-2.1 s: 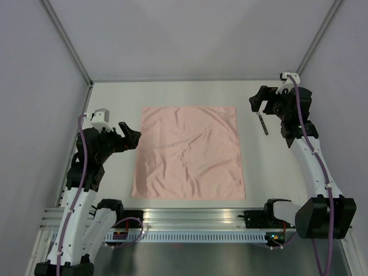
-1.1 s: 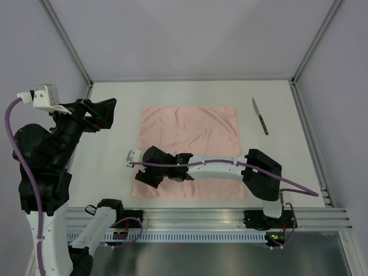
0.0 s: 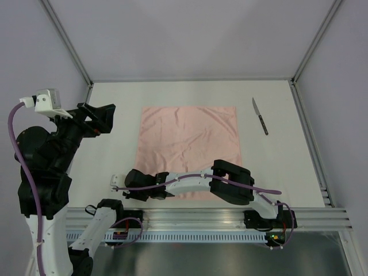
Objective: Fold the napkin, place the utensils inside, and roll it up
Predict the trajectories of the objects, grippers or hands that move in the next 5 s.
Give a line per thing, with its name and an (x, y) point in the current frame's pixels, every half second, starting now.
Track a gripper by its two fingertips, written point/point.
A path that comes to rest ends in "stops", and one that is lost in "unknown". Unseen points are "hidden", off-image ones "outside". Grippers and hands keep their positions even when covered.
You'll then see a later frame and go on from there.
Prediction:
pink cloth napkin: (189, 153) (189, 151) (192, 147) (198, 144) (205, 140) (208, 139) (209, 137) stops
robot's left gripper: (91, 106)/(113, 103) (94, 106)/(116, 103) (105, 103)/(125, 100) (120, 101)/(137, 98) (129, 101)/(144, 98) (132, 104)/(146, 100) (133, 105)/(148, 101) (134, 105)/(148, 101) (135, 105)/(149, 101) (135, 106)/(149, 103) (135, 109)/(149, 106)
robot's right gripper: (135, 194)/(136, 191) (135, 188)/(135, 188) (145, 149)/(145, 149) (187, 125)/(187, 125) (212, 115)/(212, 115) (224, 110)/(224, 110) (229, 109)/(229, 109) (230, 102)/(230, 102) (233, 103)/(233, 103) (234, 107)/(235, 106) (245, 101)/(256, 99)

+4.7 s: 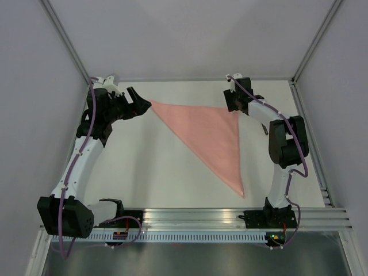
knife with black handle: (260, 116) (260, 116) (259, 116) (258, 119) (242, 114) (212, 125) (193, 136) (189, 140) stops
robot's left gripper: (136, 107)/(150, 104) (134, 112)/(148, 111) (135, 117)/(149, 116) (135, 118)/(150, 117) (135, 118)/(150, 117) (134, 117)/(149, 117) (133, 120)/(147, 118) (132, 120)/(147, 118) (132, 120)/(147, 118) (132, 120)/(147, 118) (137, 119)/(152, 118)
robot's right gripper: (232, 106)/(242, 102) (261, 109)/(270, 108) (259, 120)/(264, 119) (261, 122)/(261, 122) (256, 113)/(257, 113) (213, 129)/(214, 128) (194, 139)/(195, 139) (192, 142)/(192, 142) (193, 144)/(194, 144) (193, 144)/(194, 144) (191, 139)/(197, 135)

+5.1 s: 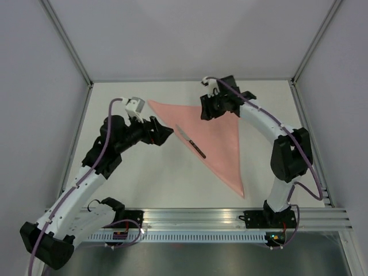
pink cloth napkin: (210, 136) (210, 136) (210, 136) (210, 136) (210, 136) (210, 136) (209, 135) (206, 131) (203, 127) stops
robot's left gripper: (156, 124)/(171, 128) (205, 168)/(214, 188) (227, 182)/(231, 201) (237, 185)/(239, 200) (242, 190)/(243, 198) (243, 195)/(243, 195) (243, 181)/(243, 181) (206, 132)/(206, 132) (183, 125)/(183, 125) (180, 126)/(180, 126) (177, 126)/(179, 125)
robot's right gripper: (203, 117)/(209, 114) (258, 106)/(265, 107) (259, 111)/(266, 111) (259, 111)/(265, 112) stops

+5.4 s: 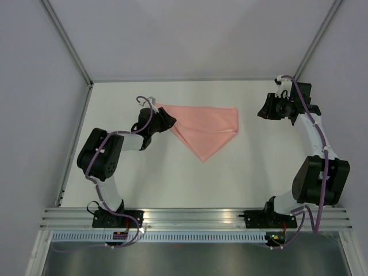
pink cloth napkin: (202, 126) (202, 126) (202, 126) (202, 127) (202, 128) (202, 128) (206, 129) (209, 132) (211, 136) stops
robot's left gripper: (170, 121)/(175, 119) (149, 110)/(156, 106) (147, 111)/(153, 106) (150, 106)/(152, 105) (150, 108)/(150, 108) (154, 102)/(154, 102) (192, 123)/(192, 123) (200, 145)/(200, 145) (207, 154)/(207, 154) (213, 159)/(214, 161) (221, 160)/(223, 164)
robot's right gripper: (259, 114)/(263, 114) (258, 114)/(262, 114) (256, 114)/(259, 114) (254, 115)/(258, 115) (251, 115)/(254, 115) (246, 118)/(249, 118) (241, 120)/(244, 120) (241, 120)/(244, 120) (240, 121)/(243, 121) stops

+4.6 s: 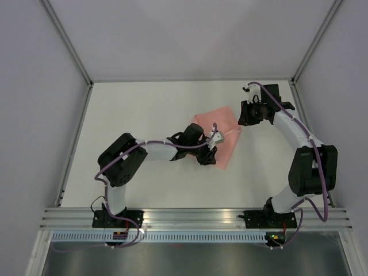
robot's left gripper: (214, 159)/(216, 162) (224, 160)/(225, 164) (198, 116)/(201, 118) (177, 126)/(177, 126) (181, 138)/(181, 138) (182, 147)/(182, 147) (170, 135)/(177, 135) (165, 114)/(173, 115) (164, 114)/(172, 115) (164, 118)/(172, 119) (166, 125)/(173, 126)
robot's right gripper: (239, 123)/(242, 122) (239, 124)/(242, 123) (241, 130)/(243, 129) (241, 139)/(242, 138) (236, 138)/(237, 138) (232, 132)/(233, 131) (238, 124)/(245, 121) (223, 147)/(227, 139) (211, 162)/(212, 152) (209, 164)/(210, 154) (208, 161)/(208, 155)

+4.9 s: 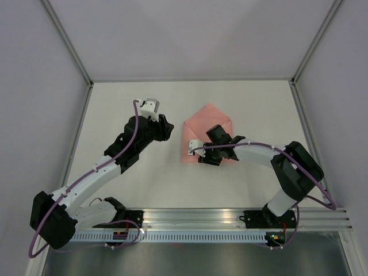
robot's left gripper: (165, 124)/(173, 125) (167, 130)/(174, 131) (176, 140)/(182, 144) (185, 153)/(192, 161) (199, 154)/(205, 166) (205, 152)/(209, 164) (206, 155)/(207, 160) (208, 159)/(208, 159) (209, 160)/(209, 160) (207, 159)/(207, 159) (205, 159)/(205, 159)
robot's right gripper: (208, 162)/(208, 154) (208, 159)/(208, 157) (208, 159)/(208, 157) (208, 159)/(208, 157) (208, 159)/(208, 158) (208, 159)/(208, 157) (210, 161)/(210, 160) (210, 160)/(210, 159) (214, 164)/(214, 157) (225, 157)/(227, 151) (229, 157)/(231, 147)

